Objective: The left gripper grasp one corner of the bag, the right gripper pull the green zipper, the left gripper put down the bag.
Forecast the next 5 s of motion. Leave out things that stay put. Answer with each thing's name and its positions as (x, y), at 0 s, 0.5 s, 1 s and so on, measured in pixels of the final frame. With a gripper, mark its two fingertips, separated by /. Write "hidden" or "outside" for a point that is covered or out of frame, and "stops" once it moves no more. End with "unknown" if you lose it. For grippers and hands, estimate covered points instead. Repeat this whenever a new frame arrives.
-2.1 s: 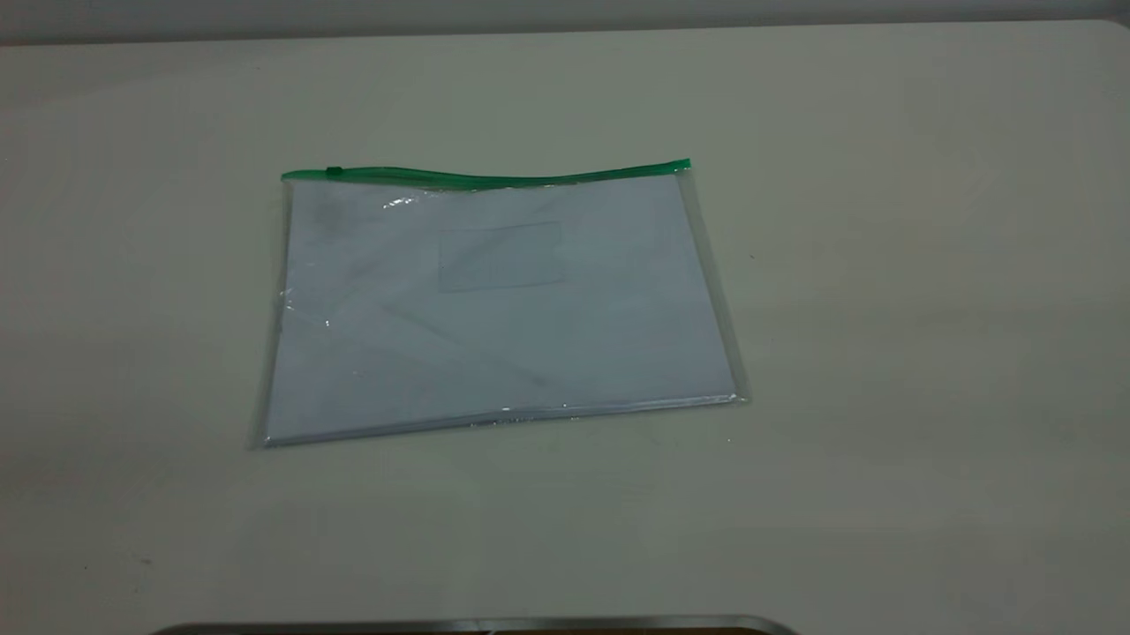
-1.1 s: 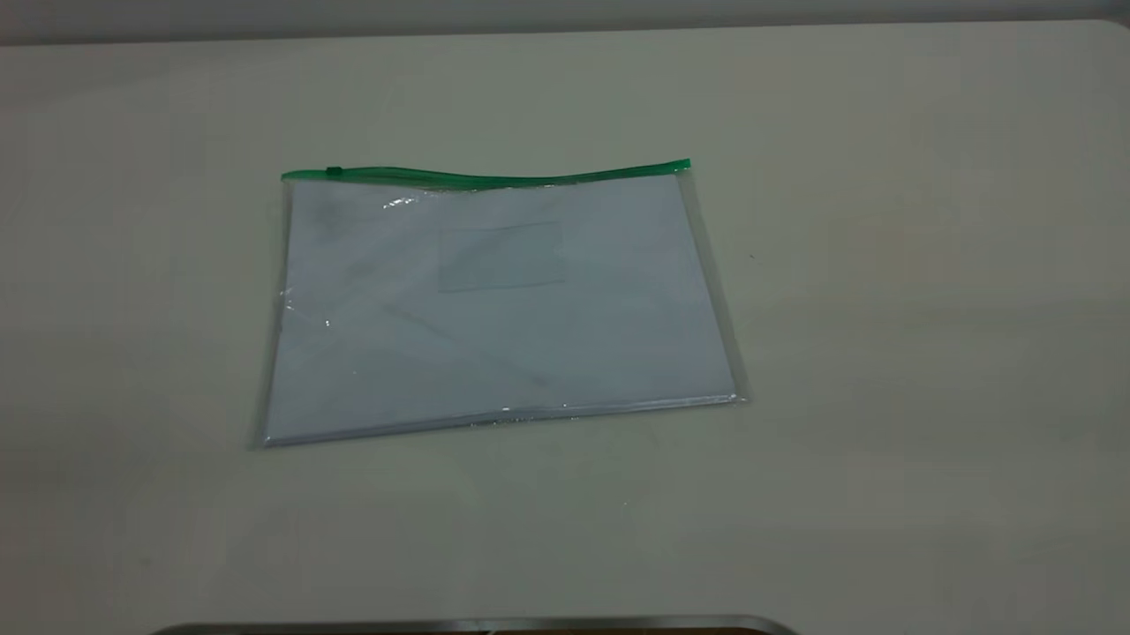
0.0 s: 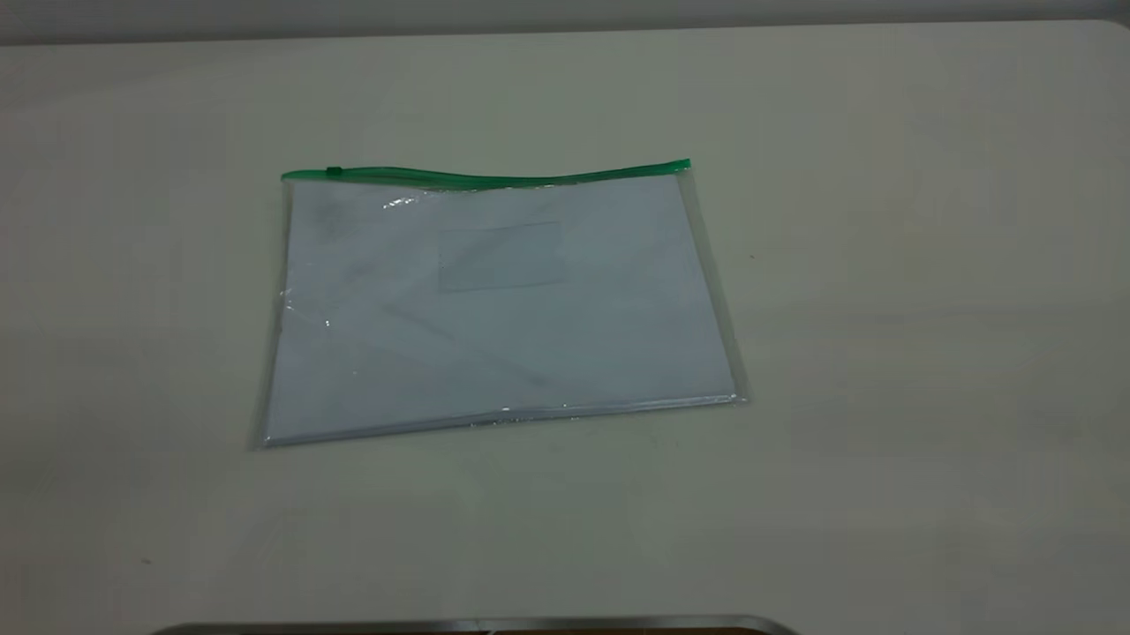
clear document bag with green zipper: (500, 298) (500, 298) (500, 298) (500, 298) (500, 298) (504, 298) (512, 299) (521, 300) stops
robot's left gripper: outside outside outside outside/(67, 32) (115, 115)/(185, 102) (196, 175)/(256, 164) (269, 212)/(318, 202) (327, 208)/(370, 192) (337, 204)/(375, 190) (338, 204)/(377, 189) (376, 200)/(397, 190)

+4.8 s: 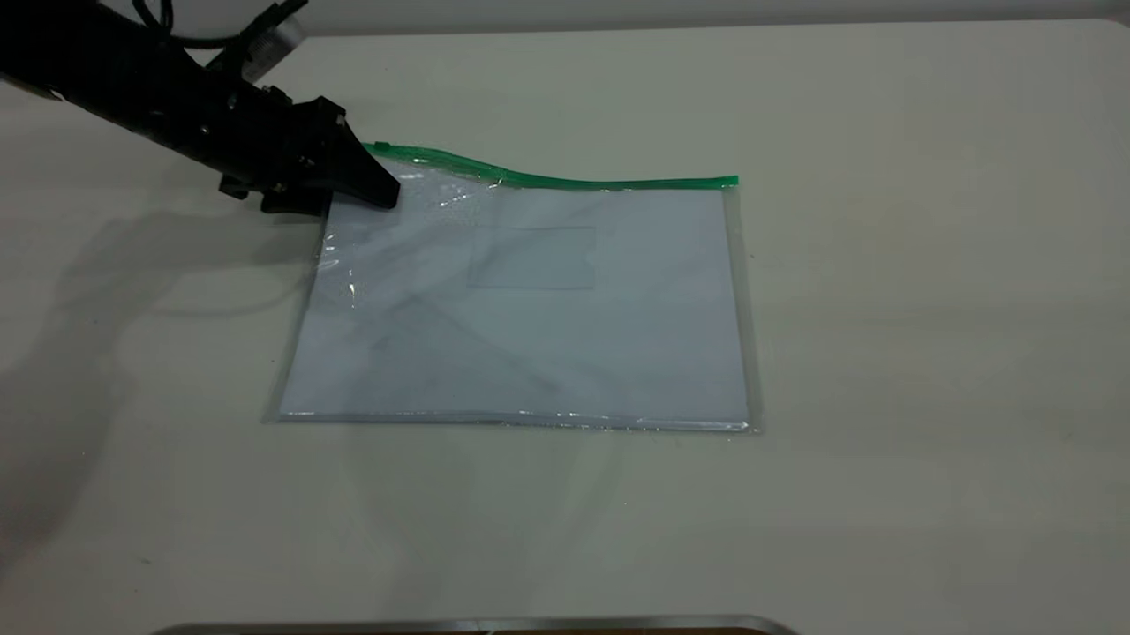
clear document bag with green zipper: (524, 298) (530, 298) (518, 298) (517, 310) (542, 326) (577, 346) (621, 354) (661, 347) (664, 347) (657, 339) (620, 303)
robot's left gripper: (363, 210)/(396, 194) (392, 195)/(395, 194) (409, 151)/(409, 153) (453, 133)/(451, 136) (488, 145)/(486, 148) (540, 152)/(538, 156) (612, 148)/(610, 153) (641, 140)/(639, 145) (643, 140)/(641, 145) (644, 131)/(642, 136) (612, 91)/(612, 95)
robot's right gripper: outside outside outside (1101, 44)/outside (849, 78)/(887, 61) (667, 121)/(699, 100) (642, 126)/(673, 107) (629, 111)/(658, 97) (642, 101)/(645, 99) (663, 107)/(665, 106) (674, 113)/(677, 111)

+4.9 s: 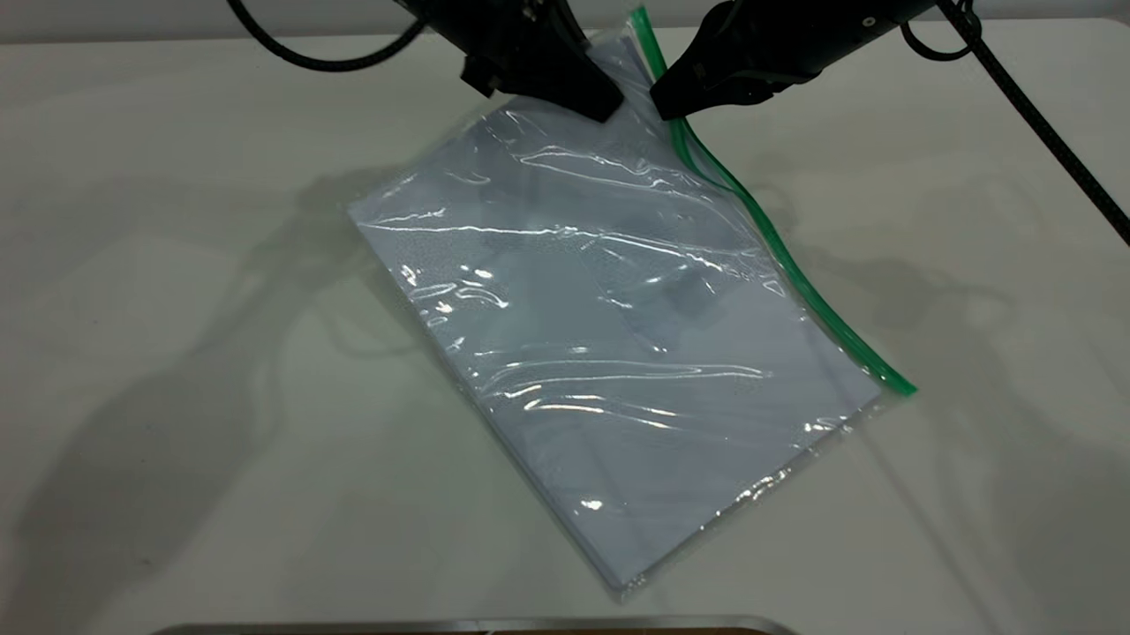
clear document bag with green zipper: (623, 307) (609, 289) (588, 266) (563, 268) (554, 279) (554, 286) (604, 316) (611, 334) stops
robot's left gripper: (620, 97)/(619, 101) (596, 78)/(595, 81) (556, 74)/(556, 78) (468, 90)/(468, 93) (417, 139)/(417, 142) (407, 146)/(407, 149) (383, 152)/(384, 158) (380, 121)/(390, 134) outside outside outside
robot's right gripper: (675, 114)/(677, 113) (691, 125)/(693, 124) (709, 152)/(712, 151) (725, 185)/(728, 184) (729, 184)/(732, 182) (801, 220)/(805, 219) (842, 219)/(853, 215) (841, 207)/(884, 192) outside outside outside

